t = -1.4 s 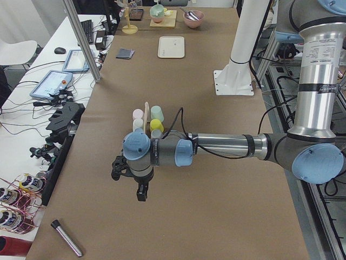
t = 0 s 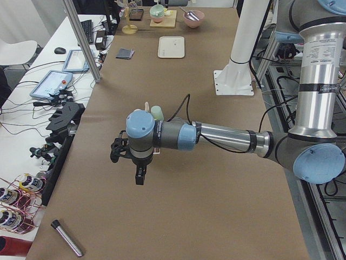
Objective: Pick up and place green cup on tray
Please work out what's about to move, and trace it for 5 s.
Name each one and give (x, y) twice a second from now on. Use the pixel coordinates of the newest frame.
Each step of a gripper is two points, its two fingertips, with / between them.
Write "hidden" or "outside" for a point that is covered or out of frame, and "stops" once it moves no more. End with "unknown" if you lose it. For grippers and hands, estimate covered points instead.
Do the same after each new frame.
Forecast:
robot's left gripper: (142, 181)/(145, 162) (141, 170)/(144, 151) (143, 150)/(145, 133) (146, 129)/(147, 114) (155, 108)/(155, 94) (165, 98)/(166, 86) (169, 101)/(169, 90) (174, 105)/(174, 96) (176, 113)/(175, 103) (176, 115)/(175, 103) (176, 118)/(175, 106)
robot's right gripper: (168, 8)/(168, 3) (168, 15)/(169, 11) (168, 22)/(168, 18) (168, 27)/(168, 23) (168, 32)/(169, 28) (168, 35)/(169, 31) (169, 36)/(170, 33) (170, 37)/(171, 34) stops

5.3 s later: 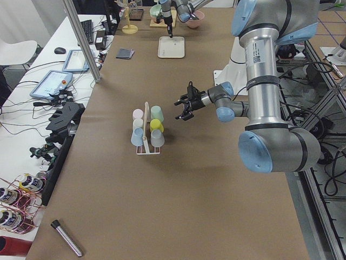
cream rectangular tray: (171, 47) (171, 47) (171, 47) (170, 47) (169, 48) (168, 48) (167, 49) (164, 47) (160, 46) (163, 57) (165, 66)
robot's left gripper: (176, 118)/(175, 105) (178, 117)/(179, 106) (177, 113)/(182, 110) (174, 103)/(179, 114) (175, 103)/(177, 119) (178, 109)/(181, 124) (179, 109)/(182, 125) (180, 107)/(181, 120) (181, 107)/(181, 119) (178, 106)/(179, 119) (172, 106)/(174, 118)
robot's right gripper: (172, 38)/(172, 36) (172, 38)/(172, 37) (172, 38)/(172, 37) (172, 37)/(172, 37) (172, 37)/(172, 37) (171, 37)/(171, 36) (169, 35)/(169, 35) (168, 32)/(168, 31) (164, 33)/(164, 33) (164, 44)/(164, 44) (167, 53)/(167, 53)

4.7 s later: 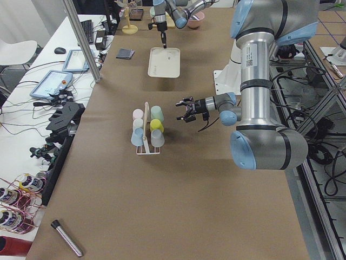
cream rectangular tray: (164, 62) (166, 69) (167, 76) (168, 82) stops
robot's left gripper: (176, 106)/(177, 118) (170, 106)/(172, 118) (166, 108)/(168, 119) (164, 110)/(166, 122) (164, 108)/(166, 119) (161, 109)/(163, 120) (159, 111)/(161, 122) (158, 110)/(160, 121) (157, 109)/(159, 120) (155, 109)/(158, 120) (154, 109)/(157, 120)
robot's right gripper: (166, 49)/(166, 49) (167, 57)/(167, 57) (168, 64)/(168, 64) (168, 67)/(168, 67) (168, 67)/(168, 66) (162, 61)/(163, 58) (156, 46)/(158, 43) (158, 35)/(159, 32) (166, 31)/(166, 26) (172, 23)/(173, 19) (174, 16)/(174, 11)

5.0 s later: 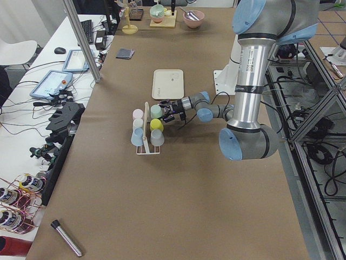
pale green cup: (157, 112) (157, 112) (156, 112) (156, 113) (157, 113) (157, 112) (157, 111) (157, 109) (158, 106) (159, 103) (159, 98)
robot's left gripper: (154, 109)/(156, 120) (153, 108)/(156, 119) (152, 109)/(154, 120) (152, 111)/(154, 123) (152, 112)/(154, 123) (152, 113)/(154, 123) (152, 113)/(154, 122) (153, 109)/(154, 118) (153, 106)/(155, 115) (154, 102)/(155, 111) (154, 96)/(155, 106)
robot's right gripper: (174, 15)/(174, 10) (177, 9)/(177, 4) stops

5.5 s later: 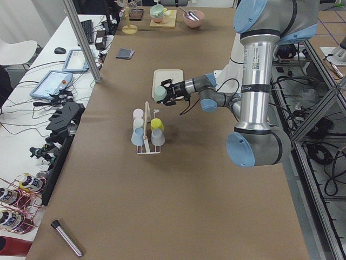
pale green cup: (160, 94) (160, 90) (160, 87) (161, 83) (162, 76) (161, 74) (160, 75) (160, 73) stops
robot's left gripper: (155, 91)/(157, 102) (154, 86)/(158, 97) (154, 82)/(159, 91) (155, 79)/(161, 86) (155, 71)/(161, 77) (155, 68)/(160, 76) (155, 73)/(160, 79) (154, 69)/(160, 75) (154, 67)/(160, 73) (153, 68)/(158, 74) (152, 68)/(157, 73)

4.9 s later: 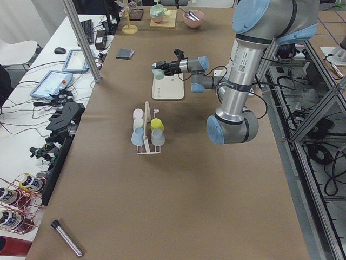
pale green cup: (158, 71) (158, 72) (158, 72) (159, 73) (159, 75) (159, 79) (159, 83) (159, 81) (159, 79) (158, 77) (158, 76)
robot's left gripper: (152, 68)/(157, 73) (151, 69)/(156, 72) (151, 71)/(156, 71) (153, 73)/(156, 70) (154, 76)/(157, 74) (154, 87)/(157, 83) (154, 85)/(156, 79) (153, 84)/(155, 77) (155, 85)/(155, 78) (154, 82)/(155, 75) (154, 81)/(154, 74)

